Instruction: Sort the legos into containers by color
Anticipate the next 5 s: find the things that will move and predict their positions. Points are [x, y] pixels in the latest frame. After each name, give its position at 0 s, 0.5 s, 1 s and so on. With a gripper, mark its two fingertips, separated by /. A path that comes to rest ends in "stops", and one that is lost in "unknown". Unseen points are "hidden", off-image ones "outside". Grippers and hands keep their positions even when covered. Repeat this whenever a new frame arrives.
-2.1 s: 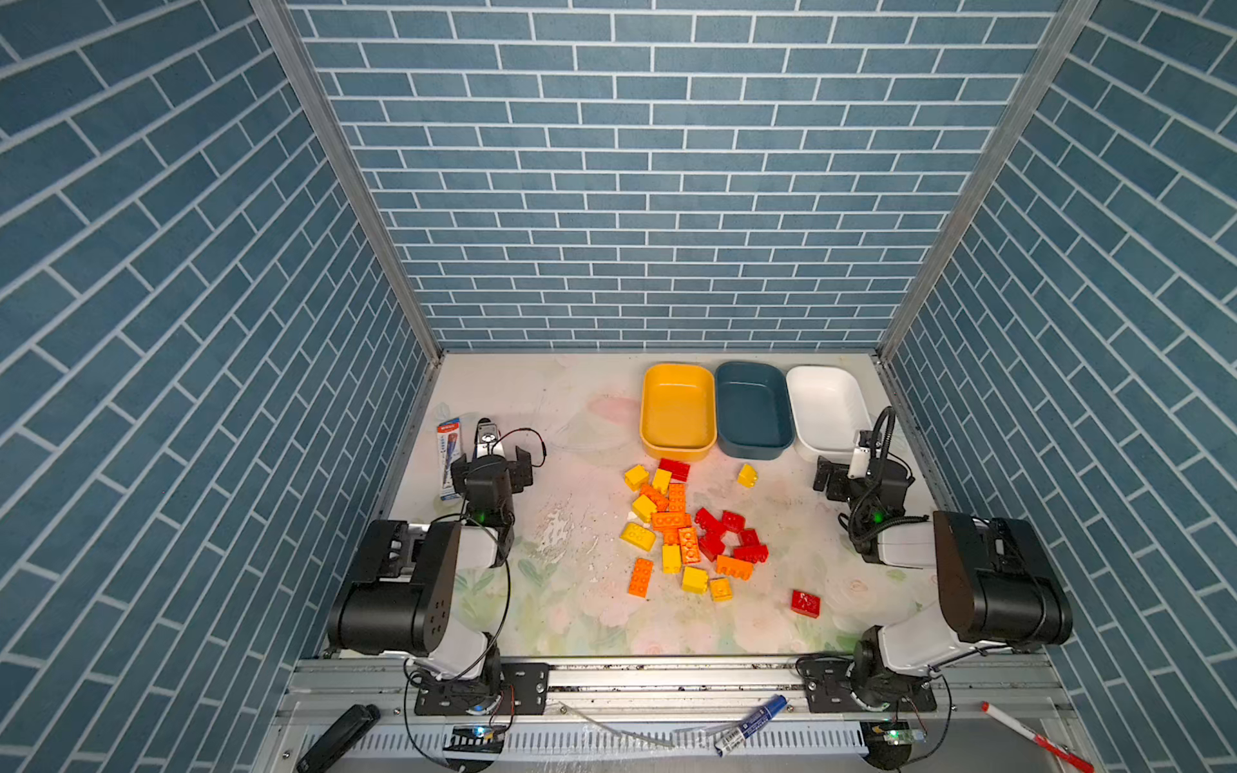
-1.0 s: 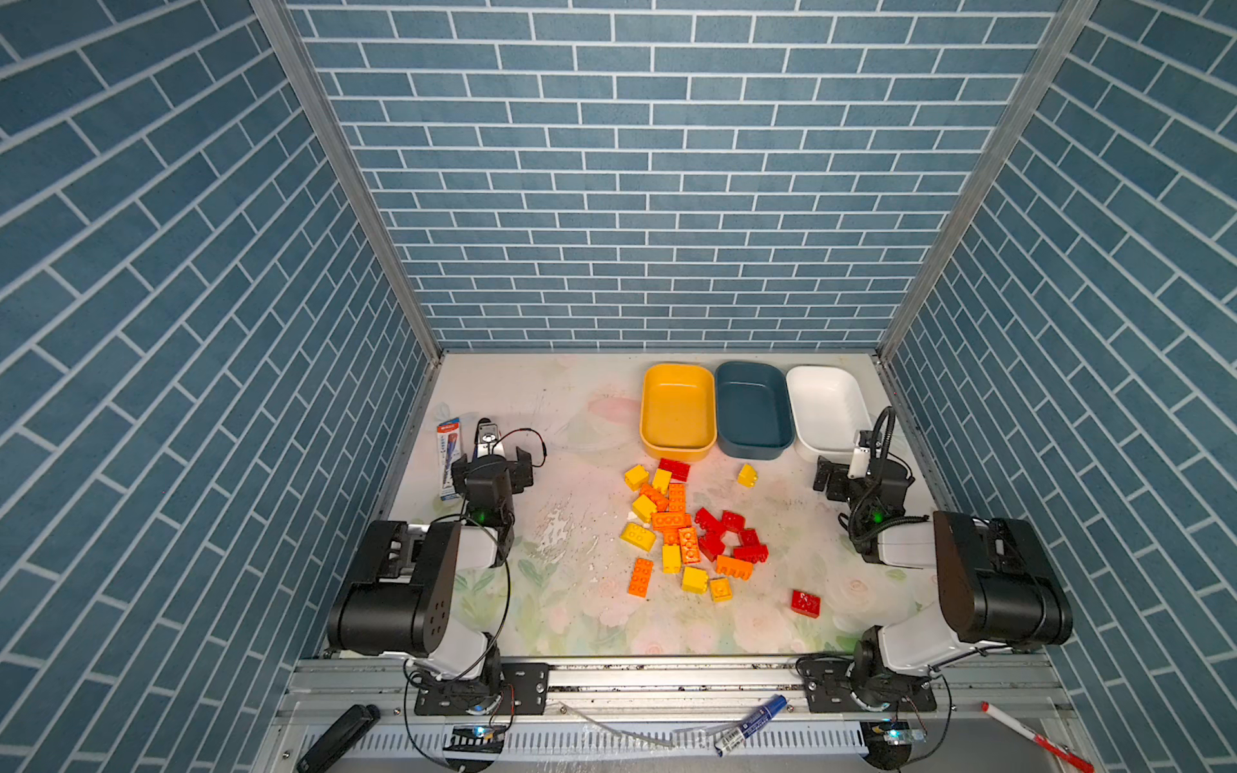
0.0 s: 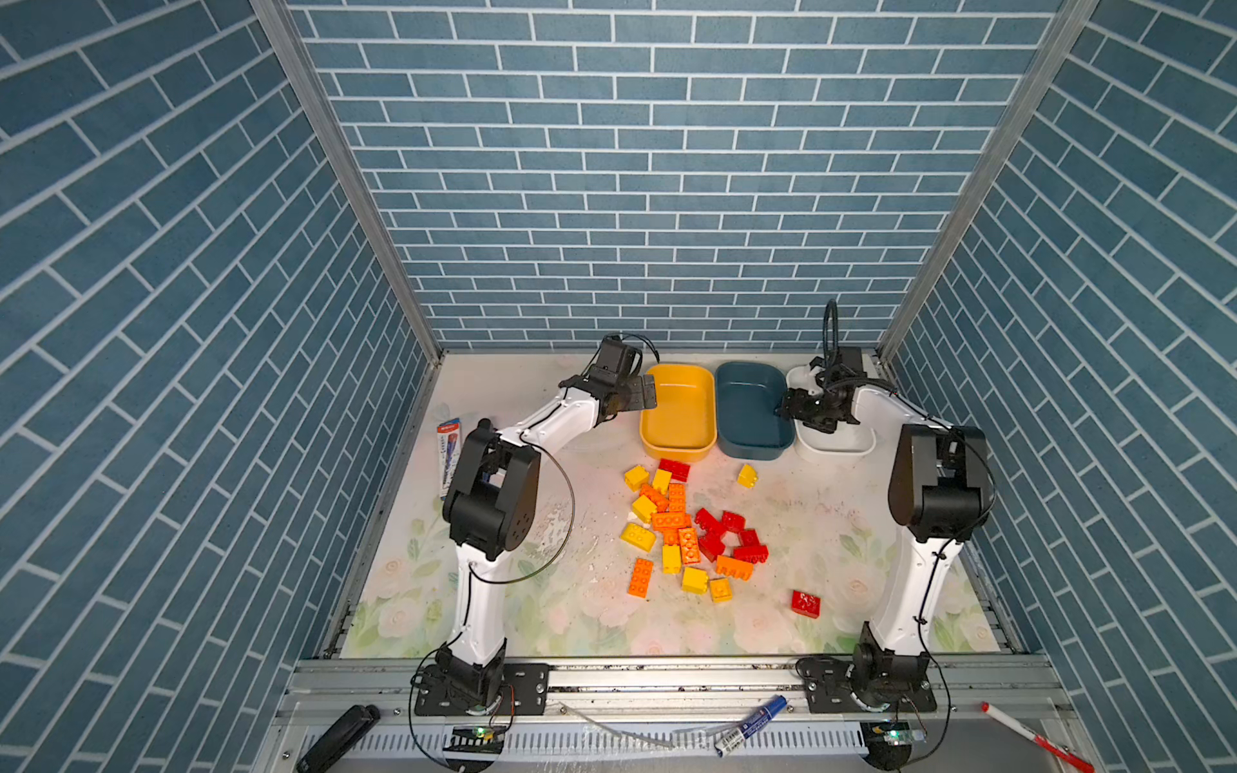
yellow bin: [678, 410] [660, 410] [631, 410] [619, 413] stops
dark teal bin: [754, 410] [734, 410] [702, 412] [693, 415] stops
white bin: [829, 412] [812, 415] [781, 420] [772, 420] [769, 417] [769, 417] [767, 414] stops
robot's left gripper: [609, 395]/[651, 391] [598, 416]/[640, 412] [551, 435]/[593, 429] [542, 459]/[584, 447] [567, 455]/[610, 444] [571, 453]/[614, 444] [570, 441]/[615, 430] [570, 445]/[614, 434] [572, 445]/[617, 433] [583, 442]/[629, 432] [593, 440]/[639, 432]
robot's right gripper: [774, 411]/[802, 420] [751, 422]/[772, 425] [717, 434]/[737, 433] [723, 438]/[743, 434] [711, 439]/[730, 433] [730, 432]/[763, 426] [734, 486]/[766, 483] [726, 482]/[754, 474] [726, 485]/[742, 479] [733, 482]/[746, 476] [752, 438]/[767, 436]

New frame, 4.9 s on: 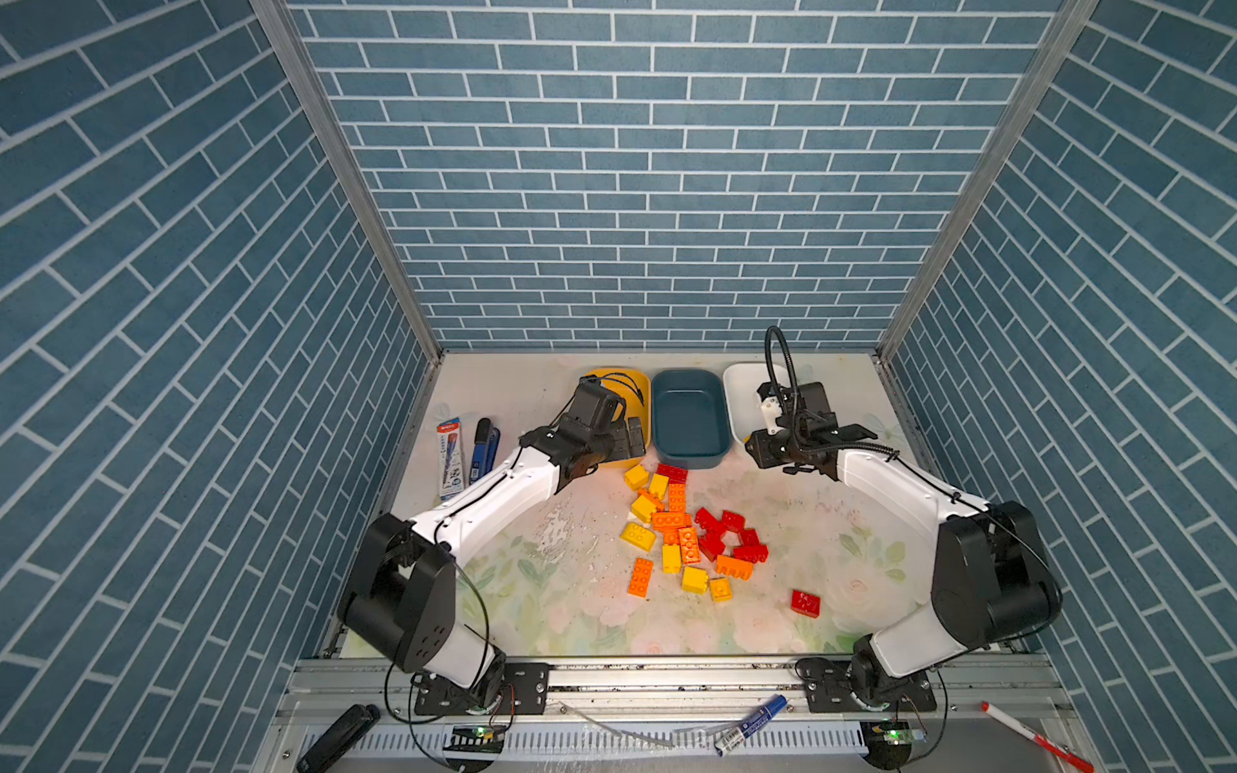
red lego brick: [804, 603] [804, 603] [804, 603] [804, 603] [804, 603] [804, 603] hidden hidden hidden [680, 418] [678, 408]
robot's left gripper: [595, 442]/[640, 434] [589, 436]/[636, 432] [608, 442]/[654, 443] [608, 440]/[655, 441] [606, 441]/[653, 442] [605, 443]/[652, 443] [604, 444]/[651, 444] [601, 453]/[648, 452] [589, 480]/[636, 477] [600, 503]/[646, 498] [602, 506]/[647, 498]
robot's right gripper: [748, 447]/[762, 444] [751, 418]/[771, 415] [763, 456]/[812, 455] [792, 579]/[844, 600] [787, 594]/[830, 610] [785, 601]/[818, 610] [791, 590]/[818, 596] [740, 493]/[764, 494] [682, 418]/[703, 417] [667, 403]/[695, 401] [674, 459]/[703, 455]

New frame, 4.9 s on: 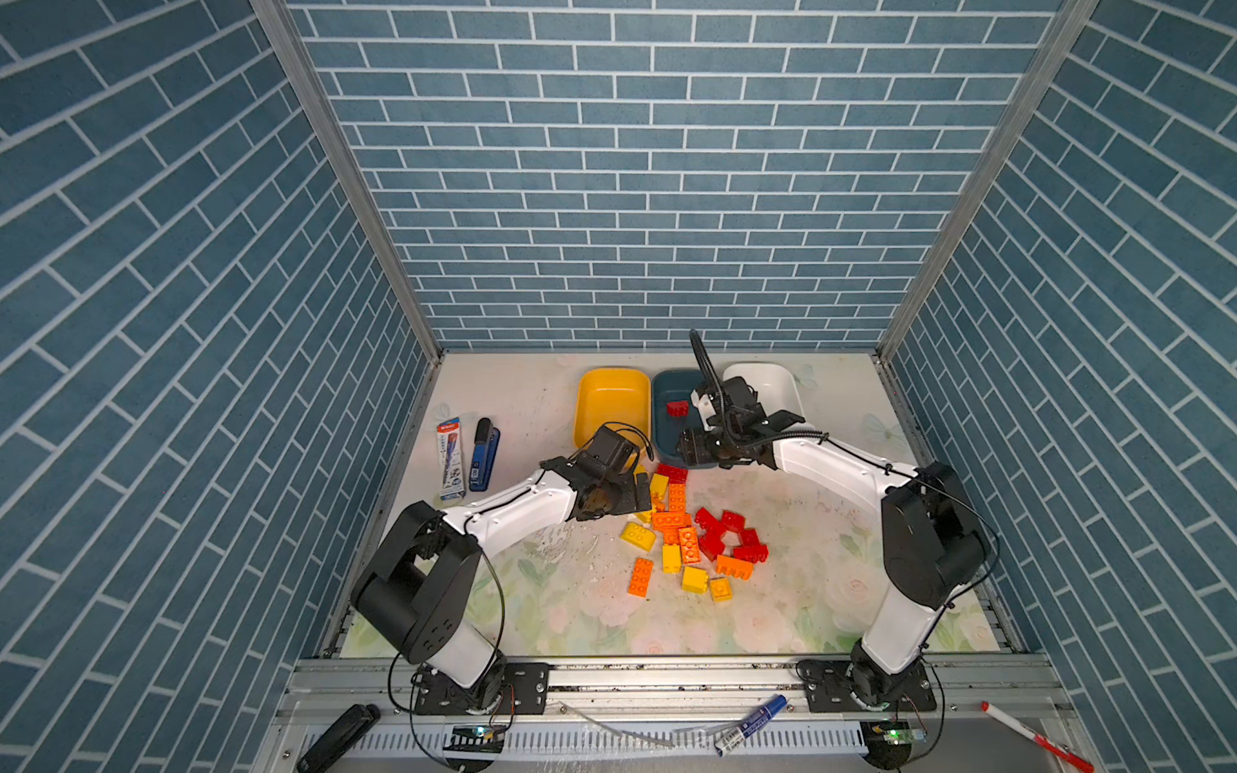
yellow lego brick: [659, 485] hidden hidden hidden hidden [705, 444] [749, 429] [751, 424] [753, 434] stops
robot's left gripper: [603, 506]/[648, 498] [583, 503]/[628, 488] [578, 510]/[623, 493] [578, 510]/[623, 493] [578, 509]/[623, 494] [604, 494]/[651, 485] [641, 487]/[689, 486] [664, 494]/[701, 496] [669, 494]/[697, 497] [669, 498]/[690, 501] [667, 490]/[682, 493]
robot's right gripper: [676, 450]/[705, 446] [649, 481]/[674, 479] [650, 480]/[670, 478] [647, 488]/[664, 486] [651, 480]/[666, 477] [690, 445]/[705, 445] [753, 426]/[767, 429] [743, 403]/[765, 407] [743, 401]/[784, 412] [762, 436]/[805, 448] [776, 436]/[821, 449]

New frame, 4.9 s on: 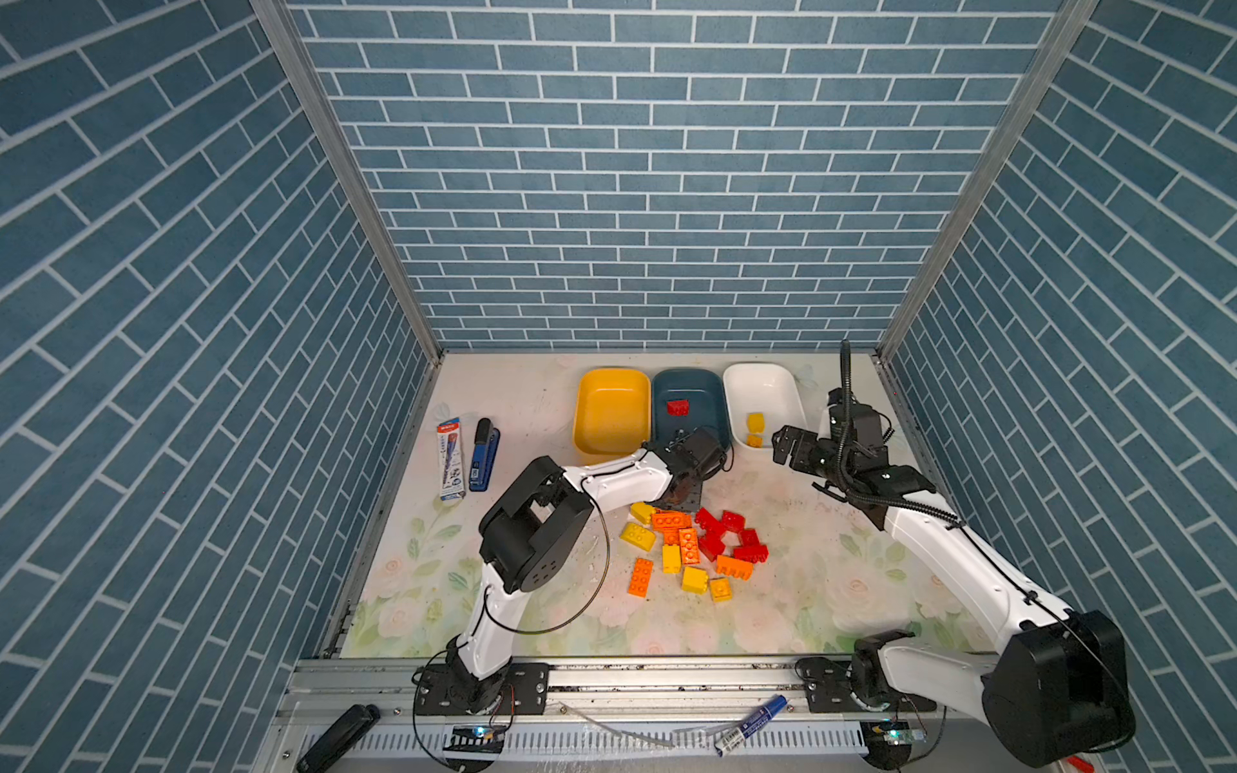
small red lego brick: [733, 522] [733, 522] [733, 522] [733, 522] hidden hidden hidden hidden hidden hidden [690, 427]
robot's left gripper: [668, 497]/[683, 499] [649, 442]/[664, 444] [609, 410]/[623, 410] [595, 410]/[636, 408] [600, 410]/[644, 405] [591, 414]/[636, 407] [587, 421]/[632, 414] [587, 425]/[632, 417] [596, 437]/[640, 429] [594, 442]/[639, 434] [623, 459]/[669, 459]
robot's right gripper: [775, 437]/[820, 449] [777, 439]/[822, 452] [768, 453]/[811, 464] [741, 488]/[784, 490] [726, 522]/[760, 517] [733, 534]/[756, 523] [725, 527]/[746, 515] [728, 520]/[741, 513] [710, 463]/[724, 458] [690, 421]/[705, 418] [690, 421]/[727, 415]

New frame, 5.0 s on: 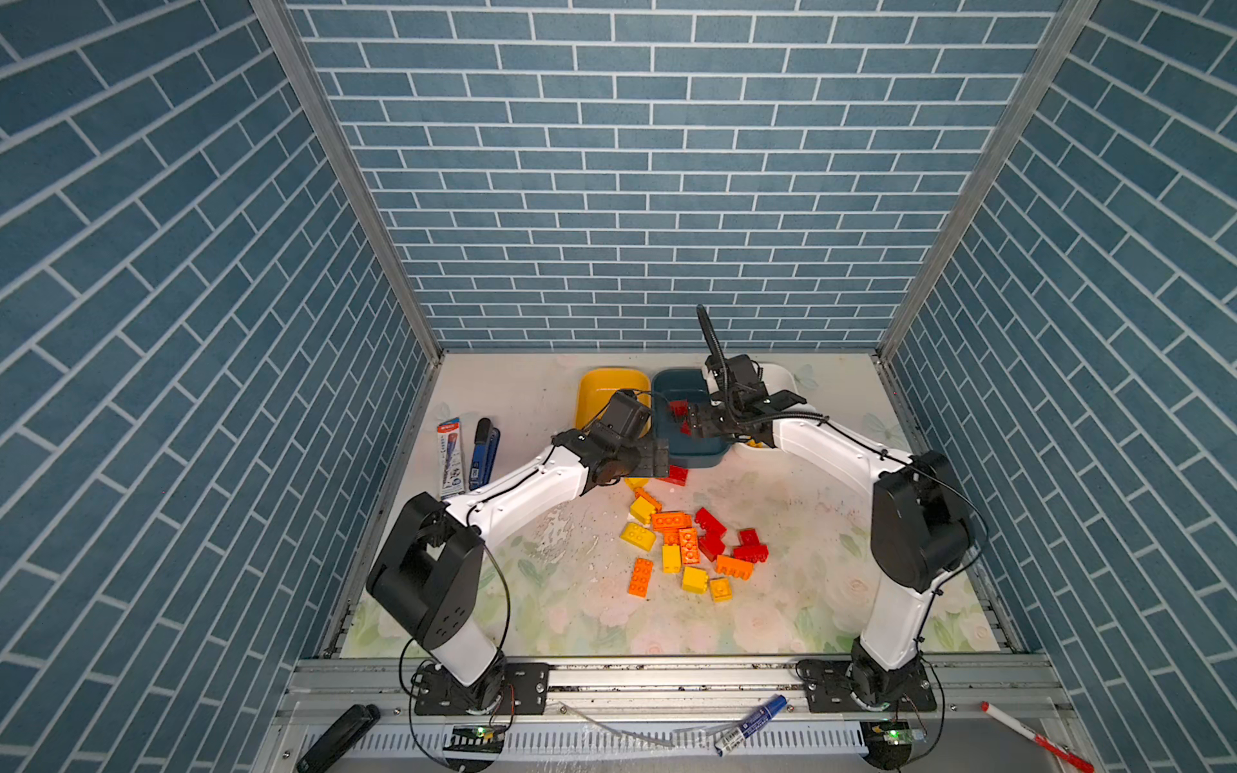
wide red lego brick: [671, 473] hidden hidden hidden hidden hidden hidden hidden [705, 441] stops
robot's left gripper: [620, 458]/[666, 457] [647, 471]/[692, 477] [656, 468]/[694, 478] [655, 471]/[690, 482] [656, 476]/[684, 485] [656, 459]/[686, 466] [670, 425]/[701, 429] [678, 402]/[708, 406] [662, 403]/[705, 408] [654, 412]/[700, 416] [640, 439]/[686, 437]
robot's right gripper: [688, 420]/[723, 414] [748, 426]/[796, 435] [758, 422]/[807, 432] [759, 421]/[807, 431] [757, 423]/[805, 433] [754, 427]/[802, 436] [752, 432]/[800, 441] [727, 452]/[770, 457] [705, 501]/[736, 497] [701, 522]/[721, 516] [706, 523]/[721, 518]

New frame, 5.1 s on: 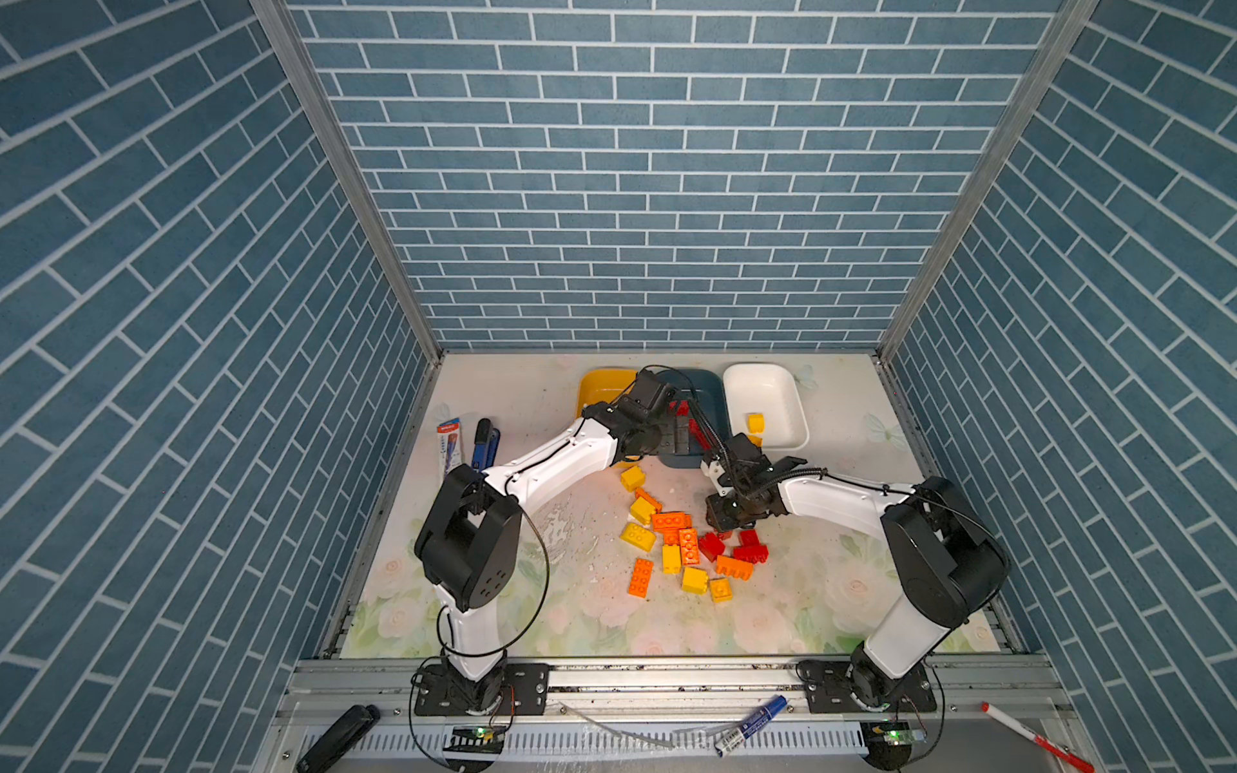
long red lego brick: hidden [713, 485] [710, 440] [683, 412] [671, 417] [669, 421] hidden hidden hidden [675, 417] hidden
robot's left gripper: [638, 439]/[683, 437] [625, 439]/[670, 430] [618, 437]/[662, 426] [608, 443]/[653, 430] [605, 455]/[650, 444] [594, 470]/[640, 460] [568, 480]/[613, 463] [557, 490]/[601, 470] stops
robot's right gripper: [708, 521]/[721, 517] [708, 483]/[717, 480] [708, 441]/[717, 441] [681, 407]/[690, 407] [666, 398]/[682, 399] [669, 431]/[691, 428] [646, 488]/[664, 476] [637, 492]/[652, 482] [649, 493]/[662, 483] [646, 500]/[661, 489] [661, 488]/[681, 474]

